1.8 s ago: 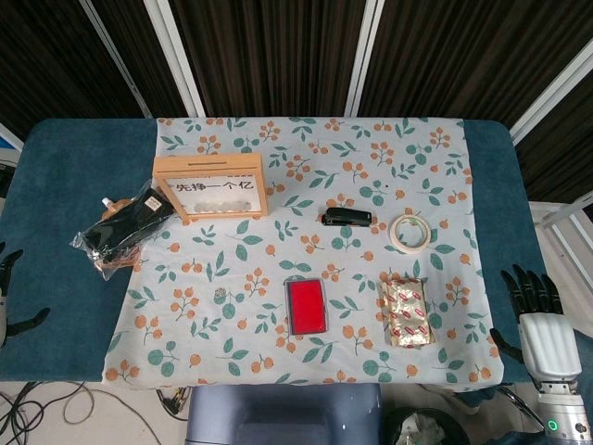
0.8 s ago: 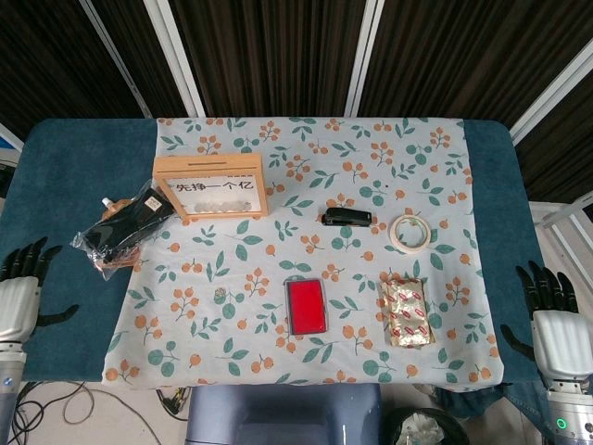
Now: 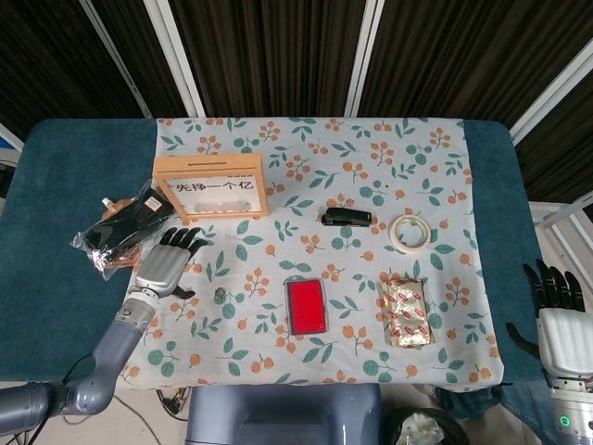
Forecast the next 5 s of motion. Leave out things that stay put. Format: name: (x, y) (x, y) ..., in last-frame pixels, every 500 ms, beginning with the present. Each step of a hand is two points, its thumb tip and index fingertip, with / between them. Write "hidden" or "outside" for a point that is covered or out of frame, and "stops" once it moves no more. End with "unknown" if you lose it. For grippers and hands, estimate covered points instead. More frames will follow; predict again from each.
small silver coin: (220, 293) (220, 293) (220, 293) (220, 293) (220, 293) (220, 293) (220, 293) (220, 292) (220, 289) (220, 284) (223, 261)
left robot hand: (195, 293)/(207, 242) (208, 292)/(221, 247) (213, 295)/(228, 250) (218, 293)/(232, 251) (219, 295)/(233, 254) (220, 294)/(230, 265) (222, 294)/(226, 276) (223, 292)/(224, 284) (223, 289)/(222, 286) (222, 286)/(222, 282) (226, 262)/(225, 259)

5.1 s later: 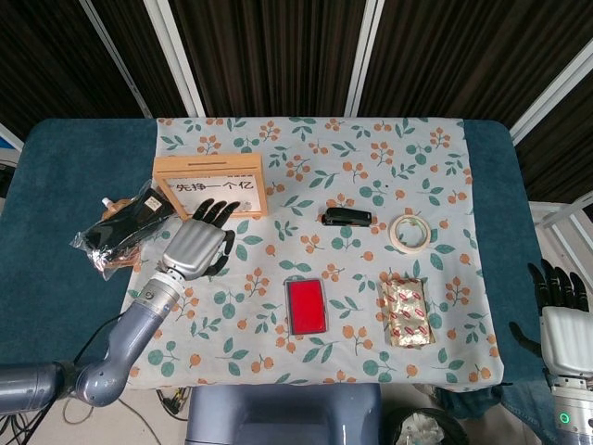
small silver coin: (223, 256) (221, 224) (214, 187) (210, 160) (205, 153) (202, 156) (204, 158) stops
left robot hand: (227, 257)/(226, 254) (226, 225)/(224, 222) (219, 188)/(218, 185) (215, 162)/(213, 159) (211, 155)/(208, 152) (208, 158)/(206, 154) (210, 160)/(207, 156) stops
right robot hand: (511, 322)/(529, 263) (513, 322)/(532, 263) (521, 318)/(541, 261) (527, 317)/(546, 260) (529, 317)/(549, 260) (531, 316)/(551, 260) (534, 316)/(555, 260) (538, 315)/(561, 260) (542, 315)/(565, 260) stops

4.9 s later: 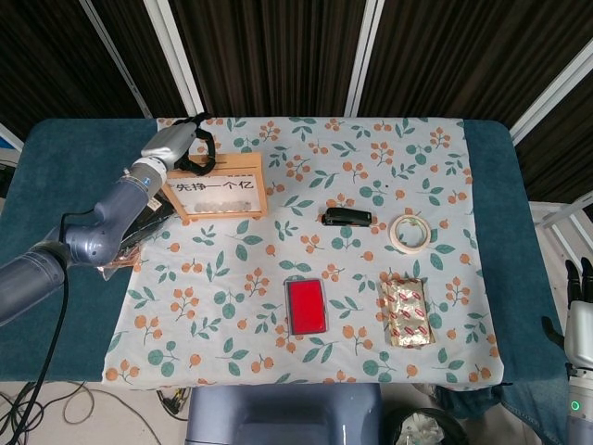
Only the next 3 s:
small silver coin: (208, 159) (210, 161) (211, 163) (216, 190) (220, 207) stops
left robot hand: (214, 160)/(211, 157) (215, 162)/(213, 158) (216, 162)/(214, 158) (216, 164)/(216, 159) (209, 163)/(210, 156) (181, 173)/(183, 160) (107, 232)/(112, 195)

